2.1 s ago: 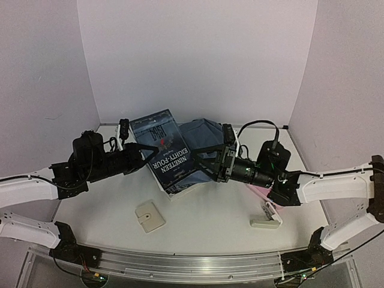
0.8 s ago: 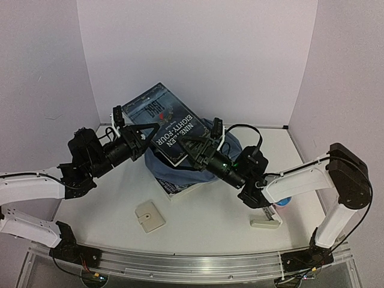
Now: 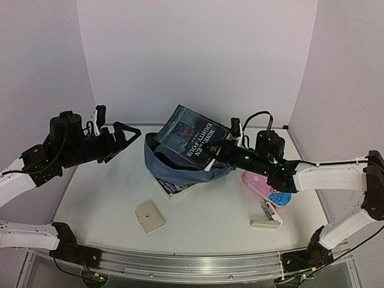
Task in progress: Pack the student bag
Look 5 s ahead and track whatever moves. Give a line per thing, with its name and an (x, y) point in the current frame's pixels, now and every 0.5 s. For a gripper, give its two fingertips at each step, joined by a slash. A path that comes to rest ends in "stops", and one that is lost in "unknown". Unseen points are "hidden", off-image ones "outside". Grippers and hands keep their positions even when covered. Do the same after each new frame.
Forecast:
dark blue Nineteen Eighty-Four book: (193, 137) (180, 158) (177, 150) (177, 150) (177, 151) (155, 155) (118, 158) (102, 159) (103, 163) stops
robot's left gripper: (125, 145)/(140, 133) (137, 150)/(153, 143) (148, 157)/(160, 149) (154, 150)/(158, 143) (159, 148)/(159, 146) (150, 155)/(152, 153) (105, 157)/(107, 154) (89, 160)/(92, 158) (91, 163)/(94, 161) stops
robot's right gripper: (203, 147)/(204, 148) (200, 164)/(201, 164) (201, 157)/(200, 158) (202, 157)/(201, 158) (202, 158)/(201, 159) (198, 150)/(205, 155) (163, 141)/(184, 136) (159, 168)/(171, 161) (166, 159)/(166, 159) (161, 163)/(168, 160) (165, 166)/(168, 165)

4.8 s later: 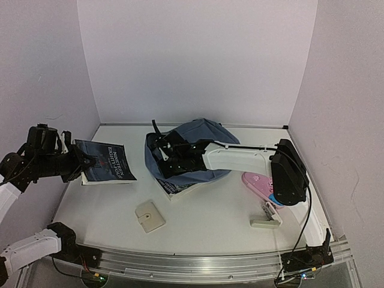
dark blue Nineteen Eighty-Four book: (105, 163) (106, 163) (107, 163) (114, 158) (135, 144) (151, 137) (162, 138) (171, 140) (176, 144) (181, 149) (184, 150)
robot's left gripper: (92, 163)/(94, 161) (92, 163)/(95, 161) (93, 164)/(96, 161) (97, 159)/(99, 157) (125, 139)/(126, 136) (140, 143)/(141, 139) (152, 148)/(153, 144) (168, 137)/(169, 134) (182, 144)/(185, 140) (166, 151)/(179, 139) (161, 157)/(175, 145)
robot's right gripper: (163, 168)/(168, 166) (168, 162)/(169, 162) (170, 155)/(173, 155) (173, 153)/(174, 153) (192, 118)/(192, 118) (193, 121)/(193, 121) (192, 119)/(192, 119) (192, 121)/(192, 121) (195, 122)/(195, 122) (198, 121)/(198, 121) (198, 121)/(198, 121)

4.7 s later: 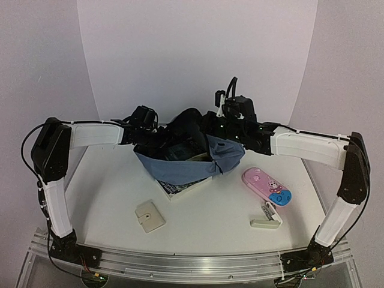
dark blue Nineteen Eighty-Four book: (183, 151) (185, 150) (187, 149) (184, 152) (181, 154) (180, 155) (187, 153) (201, 149) (205, 148) stops
robot's left gripper: (166, 153)/(179, 141) (163, 158)/(175, 149) (179, 154)/(186, 149) (184, 151)/(192, 145) (165, 158)/(177, 151) (168, 161)/(179, 155) (175, 159)/(185, 154) (187, 153)/(196, 148) (176, 155)/(189, 150) (155, 138)/(170, 129) (133, 155)/(149, 145)
robot's right gripper: (198, 121)/(198, 121) (198, 121)/(198, 121) (198, 121)/(198, 121) (198, 123)/(198, 123) (200, 133)/(200, 133) (200, 134)/(200, 134) (200, 131)/(200, 131) (201, 129)/(201, 129) (205, 128)/(206, 128) (219, 132)/(219, 132) (215, 136)/(227, 143)

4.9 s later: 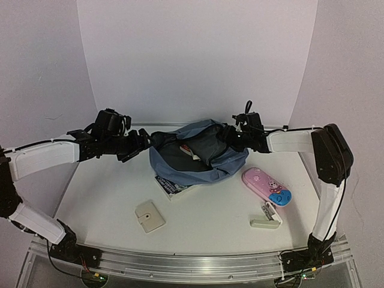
purple 52-Storey Treehouse book: (181, 177) (181, 177) (181, 177) (181, 177) (181, 177) (187, 179) (190, 181) (193, 189) (195, 203) (198, 212) (199, 213)
robot's left gripper: (138, 152)/(154, 142) (123, 173)/(140, 164) (132, 182)/(146, 173) (148, 179)/(157, 173) (153, 177)/(162, 173) (166, 181)/(174, 178) (167, 181)/(176, 179) (167, 181)/(177, 178) (162, 168)/(171, 162) (155, 175)/(167, 166) (153, 189)/(170, 179)
robot's right gripper: (217, 136)/(226, 142) (221, 125)/(234, 134) (229, 152)/(237, 162) (206, 181)/(212, 190) (190, 193)/(195, 200) (184, 191)/(190, 199) (186, 194)/(188, 197) (192, 202)/(193, 203) (198, 220)/(199, 221) (205, 227)/(214, 230) (206, 210)/(221, 215)

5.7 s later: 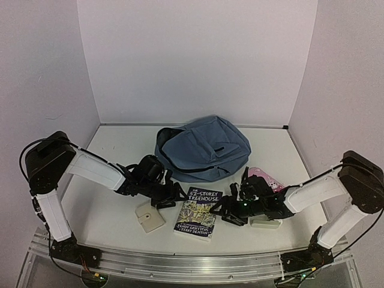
purple 52-Storey Treehouse book: (199, 213) (196, 211) (202, 209) (205, 183) (201, 168) (192, 174) (179, 159) (173, 134) (179, 138) (186, 139) (190, 134)
robot's left gripper: (176, 204)/(188, 199) (183, 202)/(187, 200) (187, 204)/(190, 202) (174, 178)/(189, 172) (185, 171)/(195, 167) (189, 165)/(192, 163) (163, 146)/(165, 144) (164, 127)/(165, 125) (170, 132)/(171, 129) (158, 149)/(169, 133) (148, 150)/(159, 139)
robot's right gripper: (210, 211)/(222, 218) (203, 208)/(211, 216) (206, 210)/(208, 213) (215, 175)/(216, 176) (207, 172)/(209, 173) (204, 177)/(205, 178) (211, 160)/(216, 171) (194, 158)/(193, 172) (187, 149)/(186, 156) (194, 149)/(195, 152) (200, 144)/(200, 146)

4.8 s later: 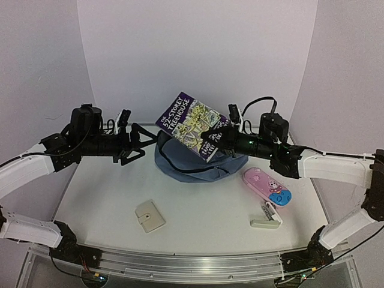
blue backpack: (203, 149) (203, 149) (203, 149) (203, 149) (203, 149) (203, 149) (203, 150) (202, 150) (196, 156) (190, 164) (185, 169)
purple 52-Storey Treehouse book: (194, 127) (182, 149) (178, 158) (153, 151) (129, 145) (112, 142) (113, 147) (114, 148) (123, 153) (134, 159) (142, 163)
robot's left gripper: (145, 152)/(157, 139) (153, 151)/(162, 139) (163, 147)/(166, 140) (164, 148)/(165, 146) (125, 144)/(126, 141) (96, 139)/(97, 135) (99, 146)/(101, 142) (99, 146)/(100, 142) (97, 149)/(98, 145) (106, 153)/(107, 149) (128, 158)/(130, 154)
robot's right gripper: (202, 136)/(203, 138) (199, 156)/(200, 158) (196, 165)/(196, 166) (194, 164)/(194, 166) (184, 152)/(200, 151) (165, 160)/(183, 153) (173, 166)/(180, 164) (179, 163)/(179, 163) (172, 161)/(172, 161) (190, 146)/(190, 146) (190, 142)/(190, 142)

